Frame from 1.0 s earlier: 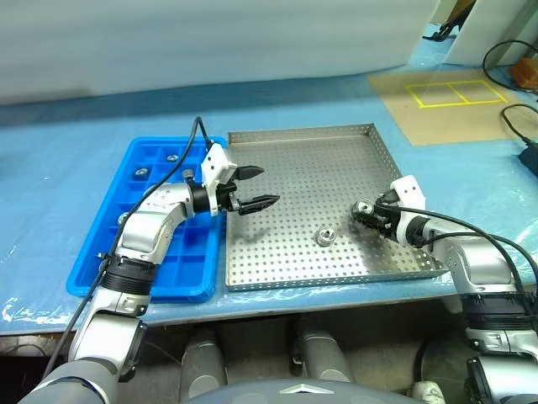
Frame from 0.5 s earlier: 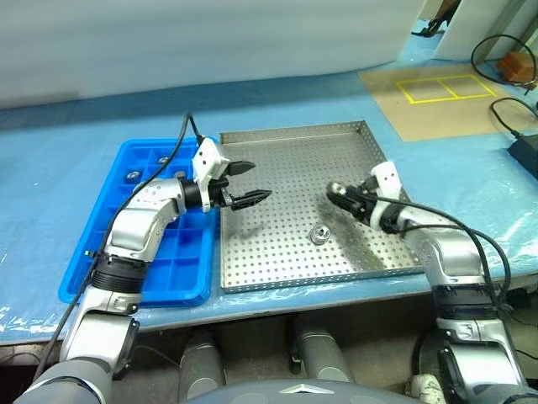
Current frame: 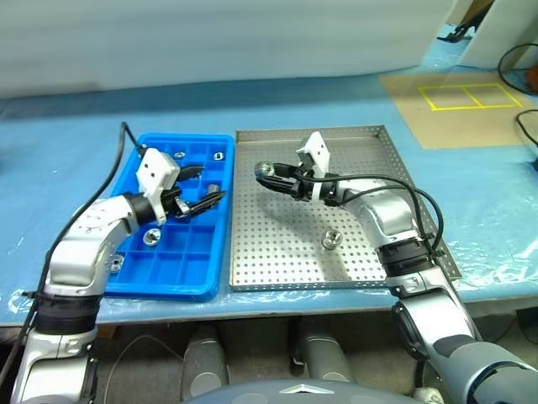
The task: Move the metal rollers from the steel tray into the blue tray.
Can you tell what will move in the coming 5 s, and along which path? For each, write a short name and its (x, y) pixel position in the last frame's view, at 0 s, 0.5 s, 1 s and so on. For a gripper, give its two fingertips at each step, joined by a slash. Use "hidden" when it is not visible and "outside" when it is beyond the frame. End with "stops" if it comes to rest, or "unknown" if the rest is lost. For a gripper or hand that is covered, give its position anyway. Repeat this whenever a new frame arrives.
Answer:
metal roller: (264, 170) (220, 197) (207, 219) (200, 228) (211, 245) (197, 257) (172, 269) (171, 270) (166, 274) (161, 278) (161, 277)
metal roller: (331, 239) hidden hidden hidden hidden (351, 251) (335, 243) (333, 241) (328, 238) (323, 236) (307, 226)
left gripper: (204, 167)/(226, 192) (145, 201)/(174, 221) (119, 221)/(155, 239) (108, 221)/(149, 238) (115, 213)/(155, 231) (170, 190)/(198, 212) (219, 181)/(238, 204) (237, 177)/(256, 200) (251, 177)/(266, 203) (263, 173)/(276, 199) (250, 172)/(264, 198)
right gripper: (260, 166)/(256, 178) (216, 192)/(217, 208) (202, 213)/(205, 231) (194, 222)/(197, 241) (192, 216)/(195, 244) (230, 205)/(228, 234) (269, 202)/(261, 230) (295, 205)/(282, 229) (311, 212)/(296, 234) (318, 221)/(305, 239) (306, 217)/(295, 232)

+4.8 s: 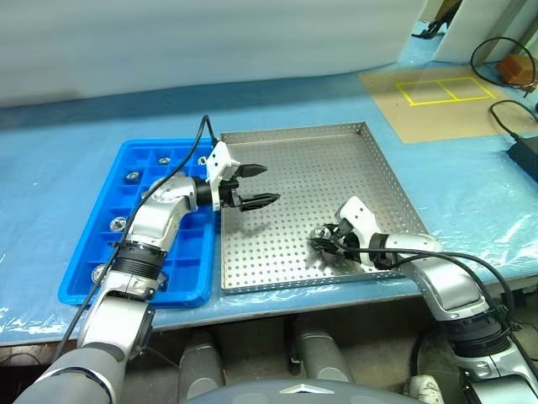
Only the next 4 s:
metal roller: (158, 279) (166, 274) (175, 269) (187, 263) (188, 262) (190, 261) (192, 259) (191, 260) (181, 265)
metal roller: (319, 235) (288, 212) (257, 189) (238, 211) (234, 216) (229, 213) (227, 223) (227, 230) (217, 231)
left gripper: (268, 168)/(281, 195) (223, 178)/(240, 203) (177, 189)/(199, 211) (153, 210)/(179, 231) (149, 217)/(176, 239) (148, 221)/(176, 243) (142, 223)/(172, 244) (168, 207)/(195, 228) (200, 178)/(222, 201)
right gripper: (319, 226)/(307, 241) (286, 203)/(276, 219) (253, 180)/(245, 198) (233, 203)/(230, 222) (228, 208)/(225, 228) (222, 206)/(219, 225) (216, 208)/(215, 233) (224, 187)/(221, 214) (252, 166)/(239, 190)

